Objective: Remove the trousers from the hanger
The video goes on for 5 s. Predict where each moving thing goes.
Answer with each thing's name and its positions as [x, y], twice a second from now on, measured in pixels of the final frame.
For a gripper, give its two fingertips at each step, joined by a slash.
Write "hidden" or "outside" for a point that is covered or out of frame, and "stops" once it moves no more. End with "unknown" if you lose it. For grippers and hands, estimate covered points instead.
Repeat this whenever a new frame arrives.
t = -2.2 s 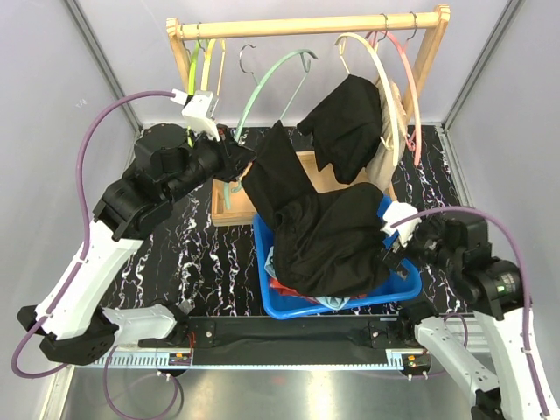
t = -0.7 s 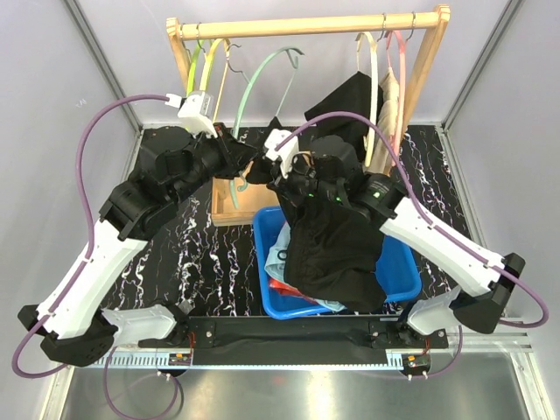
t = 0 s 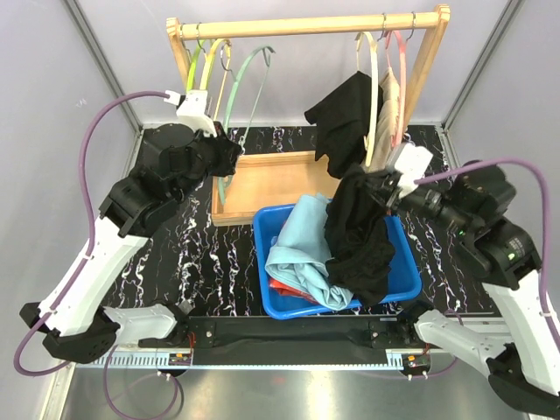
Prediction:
mint green hanger: [242, 110] [238, 97] [231, 91] [217, 91] [220, 92] [218, 91] [222, 91] [224, 92] [226, 94] [230, 94] [231, 93]
cream hanger: [369, 90] [365, 89] [368, 90] [369, 90] [366, 90] [367, 90] [368, 90] [368, 90] [364, 88] [352, 84] [332, 77]
robot's left gripper: [236, 146]/[239, 147] [236, 131]/[239, 131] [230, 116]/[233, 116] [215, 121]/[242, 115] [194, 110]/[223, 103] [271, 104]/[297, 105] [321, 105]/[348, 107] [352, 108]/[382, 112] [344, 112]/[359, 116] [344, 105]/[347, 107] [317, 89]/[321, 91]
robot's right gripper: [351, 175]/[351, 175] [340, 244]/[352, 210] [347, 240]/[364, 207] [353, 233]/[375, 204] [364, 218]/[393, 199] [361, 228]/[388, 204] [366, 232]/[393, 207] [369, 231]/[398, 210] [371, 228]/[401, 208] [376, 223]/[407, 200] [372, 221]/[402, 197]

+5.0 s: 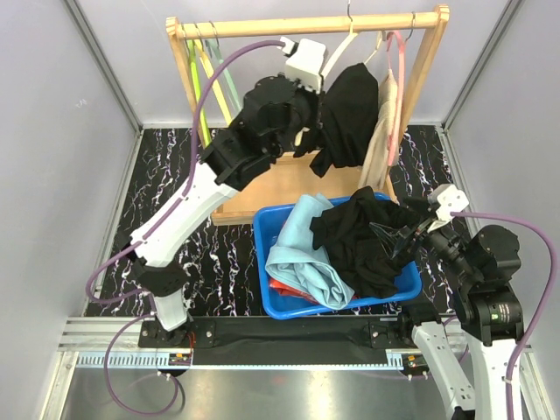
cream hanger: [334, 77] [309, 79] [293, 85] [279, 91] [271, 98] [268, 106] [265, 113] [263, 111] [258, 102] [255, 98] [255, 97]
plain black trousers: [344, 121] [322, 122] [312, 131] [296, 136] [293, 135] [316, 125] [343, 109] [385, 117] [392, 201] [339, 253] [331, 262]
robot's left gripper: [317, 89]/[321, 91] [293, 95]/[297, 96] [273, 106]/[278, 107] [260, 115]/[264, 115] [247, 124]/[251, 124] [248, 131]/[252, 131] [246, 138]/[250, 138] [245, 134]/[249, 135] [239, 128]/[243, 128] [233, 127]/[237, 127] [233, 123]/[237, 123]
robot's right gripper: [372, 221]/[402, 197] [359, 209]/[380, 178] [331, 190]/[346, 156] [285, 172]/[304, 140] [290, 130]/[290, 130] [338, 54]/[338, 54] [388, 49]/[388, 49] [456, 49]/[456, 49] [400, 125]/[400, 125] [346, 221]/[346, 221] [340, 254]/[340, 252]

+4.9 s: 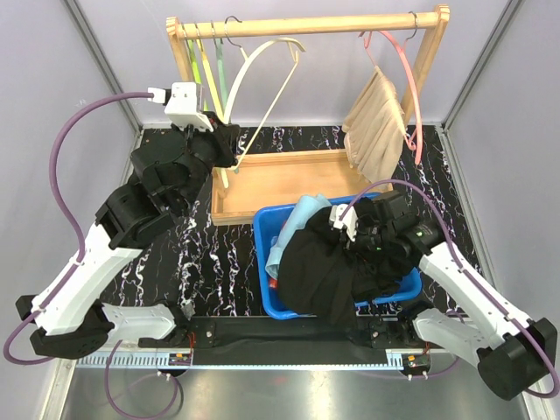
cream hanger: [255, 98] [255, 94] [250, 85] [244, 91] [247, 91] [242, 93] [247, 91] [243, 92] [241, 93] [245, 93] [246, 92]
plain black trousers: [331, 262] [331, 256] [333, 253] stops
pink hanger: [401, 88] [401, 88] [400, 87] [399, 87] [398, 87] [398, 87] [399, 87] [403, 79] [392, 85] [386, 92] [390, 99]
beige trousers: [374, 129] [374, 129] [374, 129] [373, 129] [373, 129] [373, 129] [374, 128] [374, 119] [365, 129] [361, 134] [359, 130]
robot's left gripper: [233, 126]/[237, 126] [235, 122]/[240, 121] [236, 106]/[240, 106] [230, 122]/[250, 117] [217, 121]/[253, 116] [192, 135]/[229, 142] [242, 126]/[275, 147] [293, 124]/[322, 153] [337, 132]/[362, 162] [347, 122]/[373, 146] [350, 128]/[351, 129]
robot's right gripper: [340, 254]/[340, 253] [345, 254]/[350, 222] [357, 252]/[362, 215] [363, 208]/[383, 171] [386, 120]/[424, 105] [392, 80]/[419, 81] [395, 85]/[397, 85] [392, 67]/[395, 67] [382, 77]/[384, 77] [380, 89]/[381, 89] [383, 102]/[386, 101]

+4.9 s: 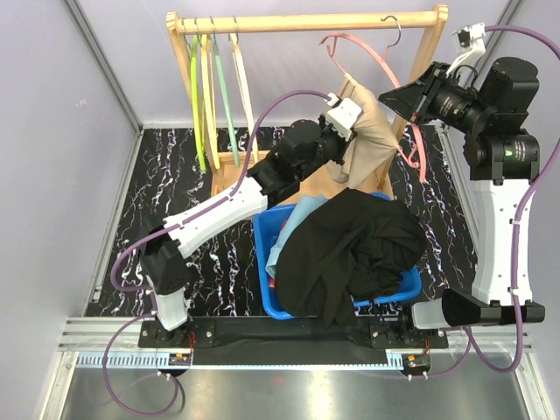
mint green hanger: [225, 93] [227, 93] [227, 93] [226, 93] [225, 93] [223, 93] [228, 92] [233, 92] [236, 91] [238, 91] [241, 90]
cream hanger: [245, 93] [249, 92] hidden [246, 93] [243, 93] [250, 91] [251, 91] [249, 91] [251, 91] [257, 90] [261, 89]
pink hanger: [388, 96] [394, 106] [398, 113] [396, 119] [392, 120] [372, 106] [345, 88] [306, 82] [281, 89] [280, 89] [276, 89]
beige trousers: [361, 136] [353, 114] [314, 118] [308, 152] [327, 234] [323, 242] [321, 246] stops
lime green hanger: [195, 96] [195, 96] [196, 96] [198, 96] [200, 96] [200, 96] [200, 96] [200, 96] [201, 96] [205, 94] [207, 94]
yellow hanger: [208, 94] [208, 94] [208, 94] [208, 94] [208, 94] [209, 94] [210, 94] [213, 94] [217, 93] stops
robot's left gripper: [353, 131]/[353, 132] [345, 92]/[345, 93] [312, 30]/[313, 30] [308, 67]/[309, 67] [343, 204]/[343, 204] [316, 237]/[331, 264] [288, 207]/[310, 240] [246, 208]/[273, 235] [232, 210]/[260, 233] [205, 211]/[238, 227] [166, 202]/[202, 202]
robot's right gripper: [382, 96]/[384, 96] [385, 111]/[387, 110] [393, 113]/[395, 113] [389, 119]/[391, 119] [387, 125]/[389, 124] [367, 126]/[369, 125] [338, 82]/[340, 81] [293, 80]/[295, 79] [267, 84]/[281, 80] [307, 107]/[338, 78] [408, 145]/[447, 139]

